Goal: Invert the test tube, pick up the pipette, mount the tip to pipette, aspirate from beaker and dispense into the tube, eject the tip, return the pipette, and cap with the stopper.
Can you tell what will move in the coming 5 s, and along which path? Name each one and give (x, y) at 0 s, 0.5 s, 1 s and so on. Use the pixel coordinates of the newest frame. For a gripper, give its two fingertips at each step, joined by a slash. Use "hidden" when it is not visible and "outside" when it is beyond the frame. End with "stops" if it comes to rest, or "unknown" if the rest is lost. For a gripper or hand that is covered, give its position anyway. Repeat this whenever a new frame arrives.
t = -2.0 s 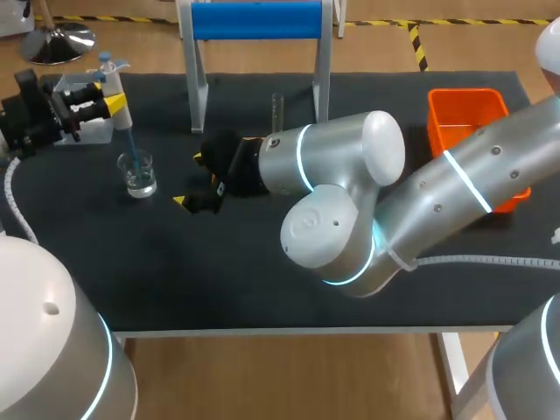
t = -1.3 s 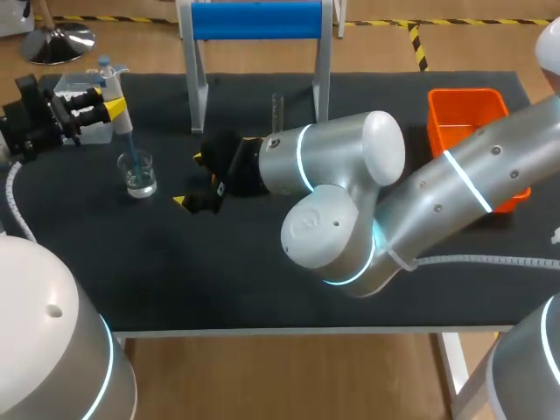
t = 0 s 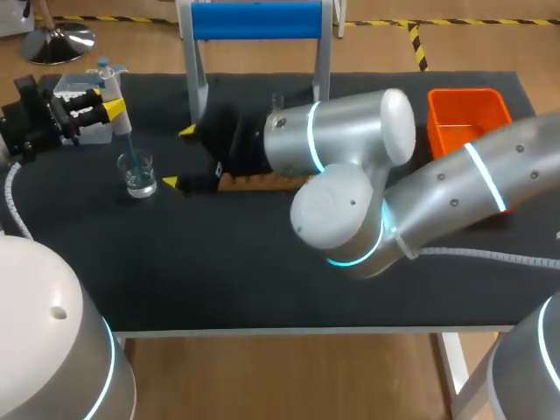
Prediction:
robot's right gripper: (164, 182)/(178, 142) (169, 141)/(178, 100) (166, 110)/(164, 71) (148, 81)/(142, 53) (129, 53)/(128, 51) (114, 49)/(114, 49) (97, 53)/(97, 53) (87, 53)/(87, 53) (88, 56)/(88, 56) (88, 59)/(88, 59) (90, 63)/(90, 63)

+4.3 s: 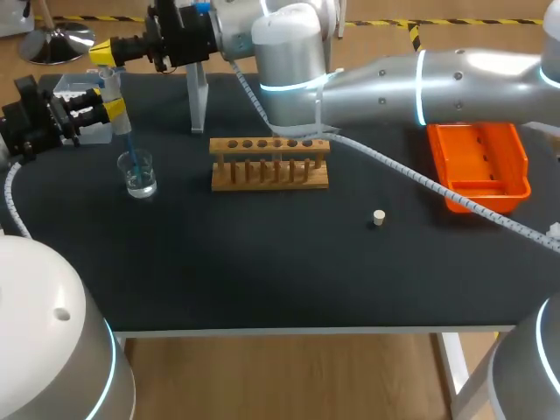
robot's right gripper: (87, 57)/(87, 57) (89, 61)/(89, 61) (91, 66)/(91, 66) (93, 73)/(93, 73) (86, 61)/(86, 61) (113, 40)/(112, 17) (189, 49)/(188, 16) (261, 62)/(259, 29) (301, 88)/(294, 54) (295, 112)/(290, 79) (288, 124)/(284, 92)

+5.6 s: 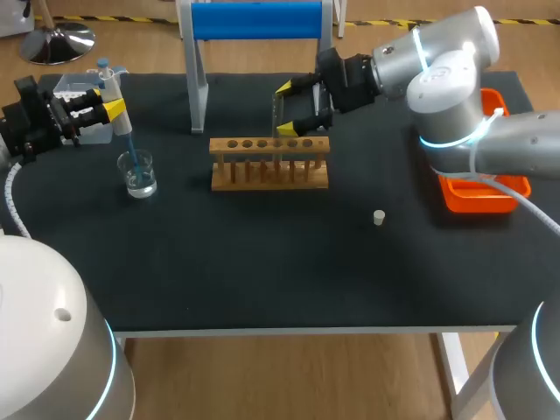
white and blue micropipette: (118, 114) (118, 114) (118, 114) (118, 114) (118, 114) (118, 113) (118, 111) (119, 95) (125, 70) (149, 31) (184, 6)
robot's left gripper: (118, 93)/(123, 100) (118, 93)/(123, 100) (118, 93)/(123, 100) (118, 93)/(123, 100) (118, 93)/(123, 100) (118, 93)/(123, 100) (118, 91)/(122, 97) (119, 76)/(123, 83) (125, 51)/(130, 58) (151, 7)/(155, 15) outside
robot's right gripper: (276, 130)/(274, 99) (268, 135)/(268, 104) (264, 137)/(264, 105) stops

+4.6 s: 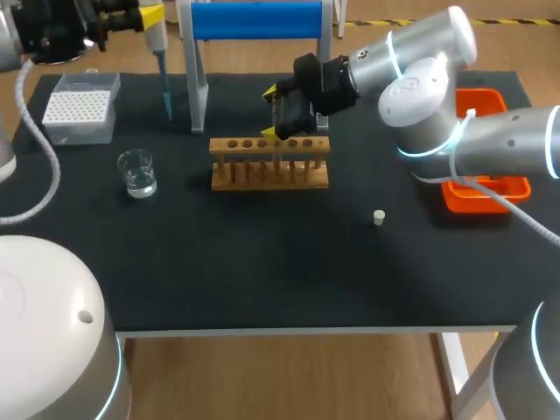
white and blue micropipette: (155, 23) (192, 2) (228, 2) (252, 1) (277, 0) stops
robot's left gripper: outside/(162, 8) outside outside outside outside outside outside outside outside outside outside

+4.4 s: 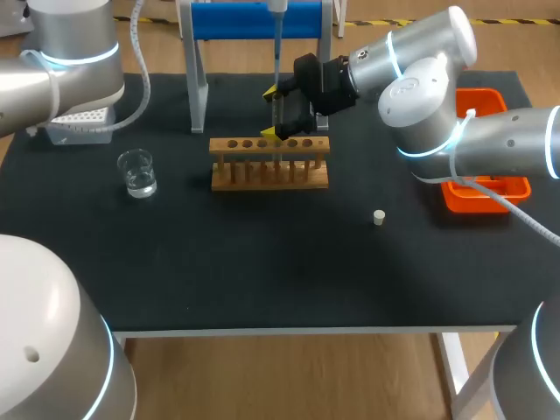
white and blue micropipette: (277, 0) (277, 1) (277, 1) (276, 4) (275, 4) (275, 3) (274, 5) (273, 7) (270, 10) (271, 15) (271, 20)
robot's left gripper: outside outside outside outside outside outside outside outside outside outside outside/(281, 1)

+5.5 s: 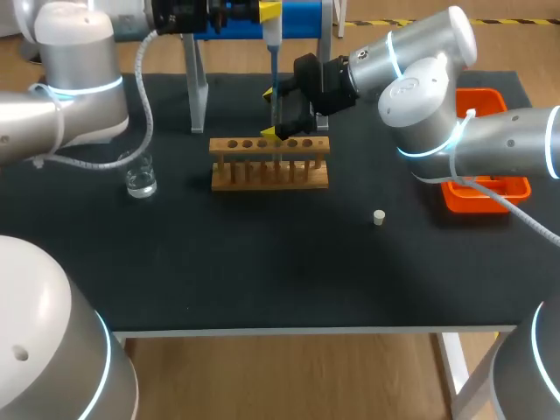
white and blue micropipette: (272, 24) (272, 28) (272, 31) (273, 33) (274, 35) stops
robot's left gripper: outside/(281, 5) (280, 2)/(281, 9) (280, 5)/(281, 12) (282, 6)/(283, 14) (281, 11)/(283, 18) stops
robot's right gripper: (261, 134)/(262, 102) (261, 134)/(262, 102) (261, 134)/(262, 102) (261, 134)/(262, 102) (261, 134)/(262, 102) (261, 134)/(262, 102) (261, 134)/(262, 102) (261, 134)/(262, 102) (262, 134)/(263, 101) (275, 128)/(276, 95) (295, 120)/(297, 87)

